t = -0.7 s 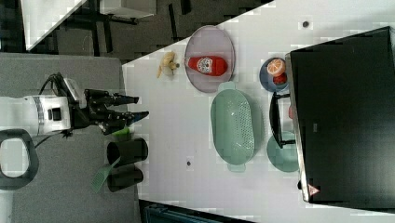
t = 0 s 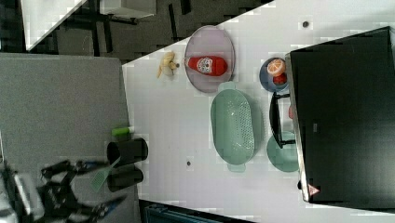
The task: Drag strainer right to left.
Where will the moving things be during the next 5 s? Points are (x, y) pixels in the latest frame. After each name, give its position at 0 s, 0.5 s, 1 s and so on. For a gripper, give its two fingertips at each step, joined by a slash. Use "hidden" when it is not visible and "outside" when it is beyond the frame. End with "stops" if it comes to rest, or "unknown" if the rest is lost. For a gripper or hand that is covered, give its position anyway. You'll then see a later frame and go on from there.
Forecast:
green oval strainer: (235, 127) (235, 127) (235, 127) (233, 127) (230, 129) (222, 132) (211, 134) (200, 134) (190, 134) (176, 136) (167, 138)
black robot gripper: (110, 164)/(127, 197) (153, 148)/(165, 178) (196, 133)/(203, 160) (222, 124)/(226, 149) (228, 123)/(231, 147) (223, 125)/(225, 149) (210, 127)/(212, 150) (199, 126)/(200, 149) (187, 125)/(188, 147) (177, 127)/(178, 148) (168, 131)/(170, 152)

